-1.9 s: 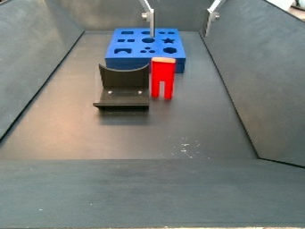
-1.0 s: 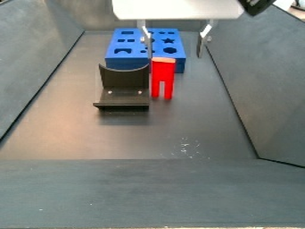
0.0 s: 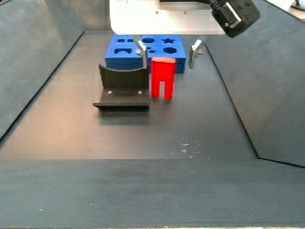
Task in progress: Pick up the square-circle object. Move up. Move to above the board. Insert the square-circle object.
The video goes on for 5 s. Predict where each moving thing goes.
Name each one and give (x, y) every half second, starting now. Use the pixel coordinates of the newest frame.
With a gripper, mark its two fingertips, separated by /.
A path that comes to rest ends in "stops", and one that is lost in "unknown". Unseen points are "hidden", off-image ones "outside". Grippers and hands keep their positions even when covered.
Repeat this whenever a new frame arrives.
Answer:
red two-pronged square-circle peg: (163, 76) (163, 76) (163, 76) (163, 76) (163, 76) (163, 76) (163, 76) (163, 76) (163, 75) (163, 71) (162, 50)
gripper: (149, 66)/(187, 66) (138, 60)/(176, 61) (137, 59)/(173, 60) (137, 55)/(173, 56) (140, 60)/(176, 61) (142, 69)/(178, 69) (144, 73)/(179, 73) (154, 71)/(170, 71) (154, 71)/(170, 71) (154, 68)/(170, 68) (154, 47)/(171, 47)

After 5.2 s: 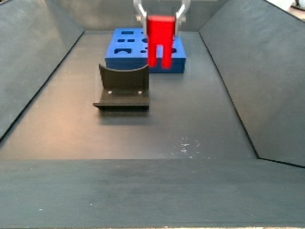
red two-pronged square-circle peg: (161, 40) (156, 12) (160, 4) hidden hidden hidden hidden (159, 0) (152, 1) (149, 3) (152, 7)
gripper: (152, 36)/(169, 36) (147, 2)/(167, 3) outside outside outside outside outside outside outside outside (146, 1)/(158, 1)

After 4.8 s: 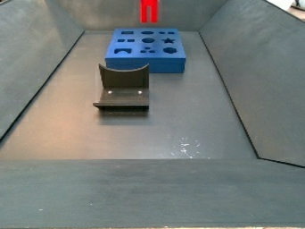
red two-pronged square-circle peg: (149, 6) (157, 10) (163, 11) (168, 12) (167, 13) (167, 14) (167, 16) (167, 18) (167, 22) (167, 26) (168, 30)
gripper: outside (151, 5)/(162, 4) (158, 5)/(169, 5) (162, 8)/(173, 7) (162, 8)/(173, 7) (161, 8)/(172, 7) (162, 11)/(173, 10) (161, 13)/(172, 12) (162, 20)/(173, 18) (162, 22)/(173, 21) (162, 27)/(173, 27)

